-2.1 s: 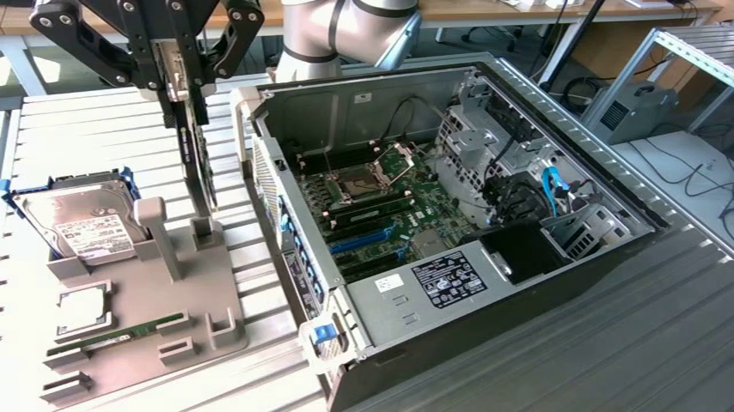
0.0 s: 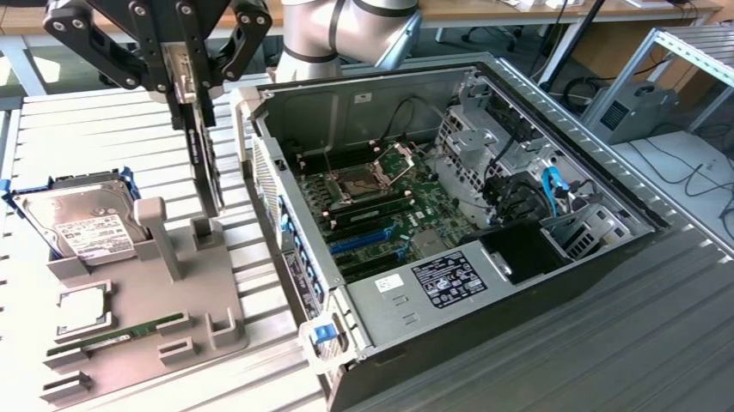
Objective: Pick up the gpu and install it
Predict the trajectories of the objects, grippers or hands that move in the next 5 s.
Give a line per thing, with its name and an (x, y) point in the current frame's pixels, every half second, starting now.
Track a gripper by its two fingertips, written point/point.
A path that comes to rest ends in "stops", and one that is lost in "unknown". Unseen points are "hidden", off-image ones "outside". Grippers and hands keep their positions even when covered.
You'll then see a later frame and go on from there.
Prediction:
graphics card: (198, 145) (200, 146) (202, 146) (203, 147) (205, 147) (208, 147) (225, 147) (246, 146) (272, 145) (284, 144) (287, 143)
gripper: (294, 108)/(276, 109) (295, 108)/(277, 109) (297, 109)/(279, 110) (298, 109)/(280, 110) (299, 110)/(281, 111) (300, 110)/(282, 111) (313, 113)/(295, 114) (328, 113)/(310, 114) (347, 114)/(330, 115) (360, 114)/(343, 115) (362, 114)/(346, 115)

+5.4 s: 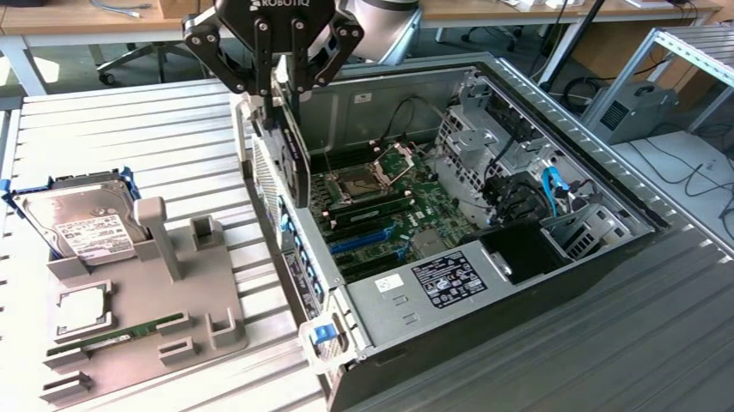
graphics card: (290, 143) (294, 143) (297, 142) (300, 142) (303, 142) (307, 142) (310, 142) (314, 142) (319, 142) (324, 142) (328, 142)
gripper: (364, 114)/(348, 115) (367, 114)/(351, 115) (370, 114)/(353, 115) (372, 114)/(356, 115) (375, 114)/(359, 115) (378, 114)/(362, 115) (381, 114)/(365, 115) (384, 114)/(369, 115) (388, 114)/(373, 115) (393, 114)/(377, 115) (397, 114)/(381, 115)

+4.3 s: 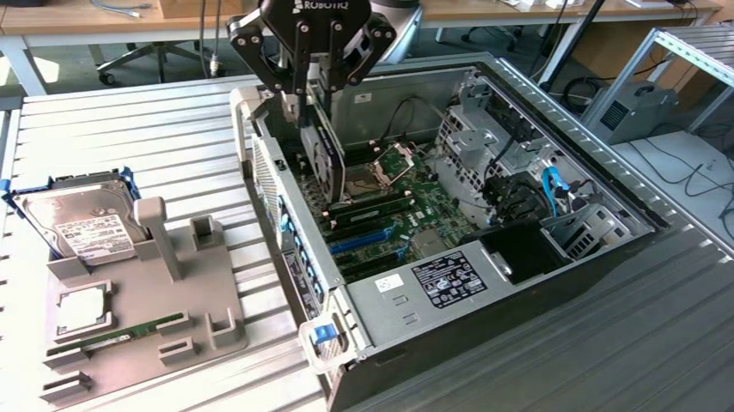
graphics card: (322, 142) (327, 142) (331, 142) (336, 142) (340, 141) (345, 141) (349, 141) (353, 141) (357, 141) (360, 141) (364, 141)
gripper: (391, 114)/(375, 115) (395, 114)/(380, 115) (399, 114)/(383, 115) (403, 115)/(387, 115) (407, 115)/(392, 115) (411, 115)/(396, 115) (415, 115)/(400, 116) (419, 115)/(404, 116) (423, 115)/(408, 116) stops

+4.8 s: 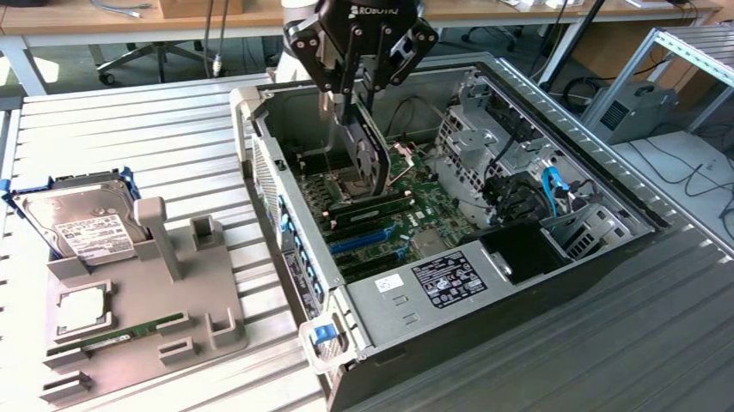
graphics card: (362, 141) (366, 140) (369, 140) (371, 140) (374, 140) (376, 141) stops
gripper: (427, 115)/(413, 116) (430, 115)/(415, 116) (433, 115)/(418, 116) (435, 115)/(421, 116) (438, 116)/(424, 116) (441, 116)/(427, 117) stops

